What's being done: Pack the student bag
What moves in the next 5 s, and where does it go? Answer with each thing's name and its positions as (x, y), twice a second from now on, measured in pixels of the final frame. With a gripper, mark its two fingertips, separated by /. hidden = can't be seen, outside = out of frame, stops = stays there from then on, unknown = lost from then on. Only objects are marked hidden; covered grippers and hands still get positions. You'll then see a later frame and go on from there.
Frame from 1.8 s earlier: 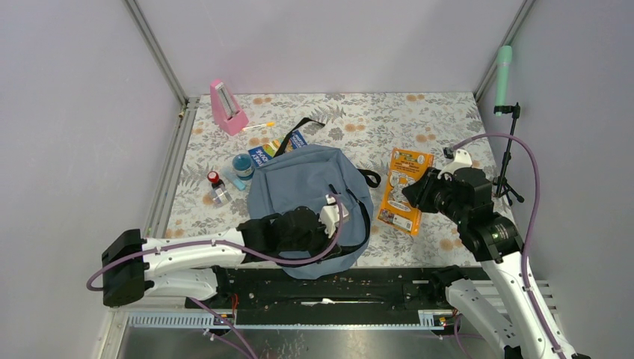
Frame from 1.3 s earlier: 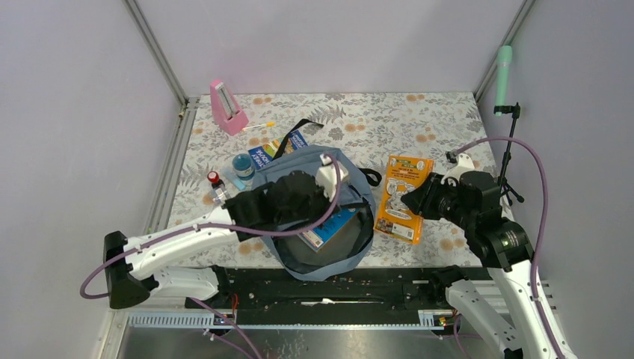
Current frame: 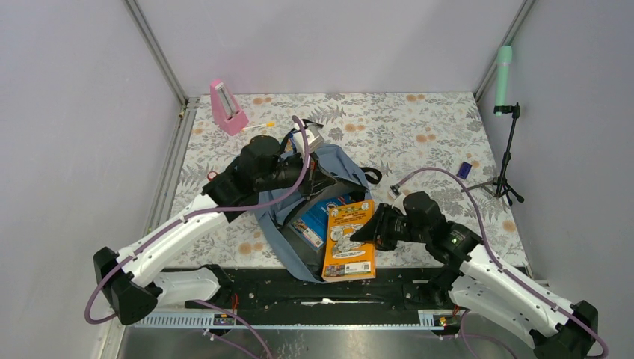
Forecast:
blue-grey backpack: (313, 211) (314, 211) (315, 211) (315, 211) (315, 211) (315, 211) (315, 211) (315, 211) (317, 211) (323, 211) (329, 210)
orange book: (350, 240) (344, 228) (338, 221) (327, 217) (325, 216) (325, 218) (324, 219) (324, 220) (325, 220) (330, 220) (334, 219)
light blue book: (325, 221) (325, 221) (325, 221) (325, 221) (325, 221) (328, 220) (331, 220) (332, 219) (333, 219) (338, 219) (342, 219)
robot's left gripper: (337, 180)/(337, 181) (338, 185)/(338, 185) (338, 185)/(338, 185) (337, 185)/(337, 185) (337, 185)/(337, 185) (335, 183)/(335, 183) (331, 177)/(331, 177) (325, 175)/(325, 175) (324, 174)/(324, 174) (316, 168)/(334, 185) (264, 195)/(290, 190)
robot's right gripper: (351, 238)/(355, 241) (344, 220)/(347, 223) (339, 215)/(343, 218) (326, 210)/(330, 213) (320, 210)/(334, 214) (326, 213)/(346, 214) (358, 208)/(383, 207) (361, 209)/(385, 202) (341, 195)/(361, 178) (350, 178)/(350, 178) (369, 188)/(369, 188)

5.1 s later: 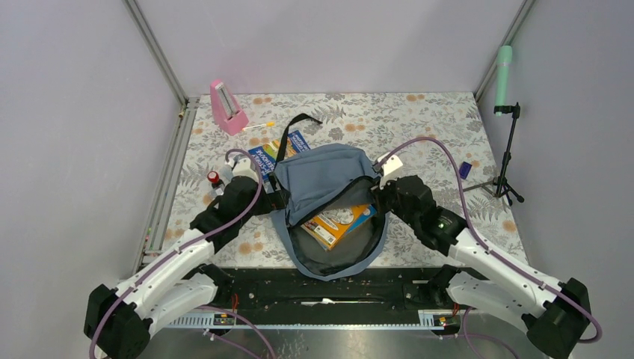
blue-grey backpack: (330, 210) (342, 212) (355, 214) stops
orange book: (335, 219) (345, 221) (355, 222) (358, 222) (361, 222) stops
blue Treehouse paperback: (281, 156) (281, 156) (281, 156) (281, 156) (281, 156) (281, 156) (281, 156) (291, 162) (294, 165) (298, 165) (301, 165)
light blue book: (343, 219) (354, 221) (365, 222) stops
robot's left gripper: (263, 198)/(289, 193) (288, 199)/(305, 195) (323, 188)/(333, 187) (290, 169)/(314, 169) (266, 135)/(289, 143) (257, 143)/(279, 145) (254, 146)/(277, 147) (268, 163)/(290, 164) (271, 171)/(289, 170) (276, 165)/(291, 162) (280, 169)/(289, 165)
robot's right gripper: (371, 188)/(371, 188) (384, 194)/(384, 194) (397, 198)/(397, 198) stops

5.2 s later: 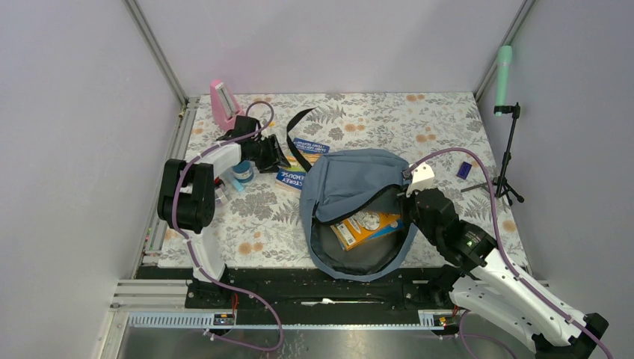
orange book: (364, 222) (369, 224) (369, 224) (369, 224) (368, 222) (367, 220) (365, 217) (366, 210) stops
blue Treehouse paperback: (302, 165) (309, 163) (308, 161) (290, 158) (278, 144) (278, 153) (295, 201) (321, 226) (350, 230) (364, 229) (356, 219)
robot's left gripper: (281, 170)/(290, 166) (290, 169)/(294, 165) (295, 165)/(296, 165) (282, 150)/(282, 150) (264, 149)/(265, 149) (259, 168)/(260, 168) (272, 209)/(272, 209) (290, 233)/(290, 234) (329, 227)/(330, 227) (355, 238)/(356, 238) (335, 222)/(336, 222)
robot's right gripper: (399, 197)/(399, 197) (398, 197)/(398, 197) (398, 197)/(398, 197) (399, 194)/(399, 194) (399, 190)/(399, 190) (398, 182)/(398, 182) (396, 170)/(396, 170) (388, 155)/(388, 155) (390, 160)/(390, 160) stops

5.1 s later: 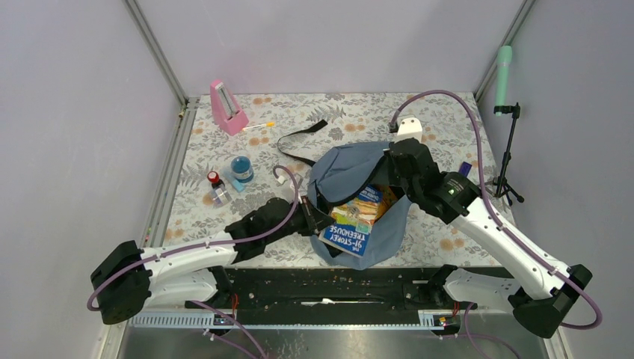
blue-grey backpack: (360, 205) (363, 202) (371, 201) (370, 201) (369, 200) (368, 200) (367, 201) (366, 202) (367, 203) (371, 203) (372, 203)
orange book: (366, 205) (369, 202) (373, 200) (374, 199) (372, 198) (370, 196) (369, 193) (368, 191) (368, 195) (368, 203) (368, 205)
blue Treehouse paperback: (355, 218) (355, 210) (364, 208) (365, 209) (363, 204) (359, 202) (358, 197) (358, 193) (361, 194) (366, 198) (366, 201)
robot's left gripper: (333, 219)/(334, 219) (332, 214)/(332, 214) (331, 203)/(350, 204) (351, 223)/(366, 242) (360, 226)/(375, 246) (348, 223)/(361, 246) (348, 219)/(354, 230) (364, 206)/(370, 216) (360, 203)/(373, 227) (325, 203)/(345, 223) (303, 168)/(326, 173)
robot's right gripper: (395, 162)/(395, 162) (396, 164)/(396, 164) (399, 166)/(399, 166) (398, 165)/(398, 165) (395, 159)/(395, 159) (396, 161)/(396, 161) (393, 164)/(393, 164) (394, 167)/(394, 167) (396, 169)/(396, 169) (398, 185)/(398, 185) (395, 213)/(422, 211)

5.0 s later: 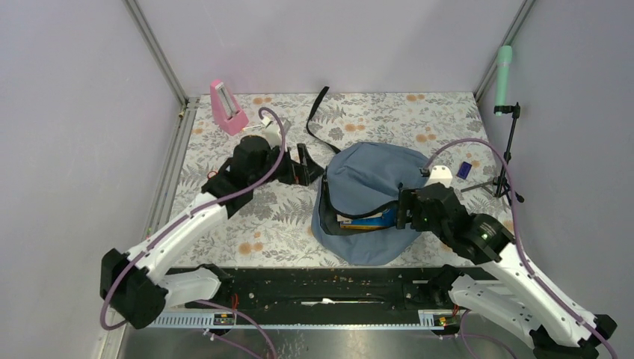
robot's left gripper: (302, 167)/(325, 171) (310, 175)/(330, 172) (290, 171)/(311, 169) (278, 182)/(300, 185) (275, 181)/(298, 185) (275, 180)/(297, 184) (274, 180)/(297, 184) (280, 181)/(302, 181) (295, 182)/(313, 176) (316, 194)/(327, 189) (322, 192)/(323, 192)
robot's right gripper: (396, 213)/(424, 212) (415, 197)/(445, 200) (352, 178)/(367, 176) (316, 170)/(327, 169) (324, 168)/(332, 167) (322, 170)/(328, 170) (324, 171)/(324, 171) (316, 183)/(316, 183) (312, 197)/(312, 197) stops

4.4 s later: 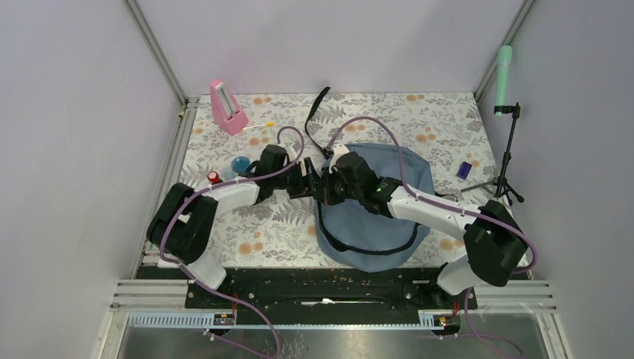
blue-grey backpack: (373, 206) (373, 206) (373, 206) (367, 199) (361, 192) (358, 186) stops
robot's left gripper: (314, 194)/(328, 189) (322, 193)/(323, 192) (322, 191)/(323, 191) (317, 181)/(318, 181) (313, 165)/(314, 165) (303, 157)/(319, 152) (294, 168)/(308, 164) (299, 181)/(305, 179) (304, 180)/(304, 180) stops
robot's right gripper: (314, 196)/(314, 196) (316, 197)/(316, 197) (322, 199)/(322, 199) (332, 199)/(332, 199) (343, 197)/(343, 197) (347, 200)/(347, 200) (332, 201)/(340, 197) (309, 196)/(322, 187) (304, 189)/(315, 182) (303, 189)/(306, 187) (309, 195)/(309, 195)

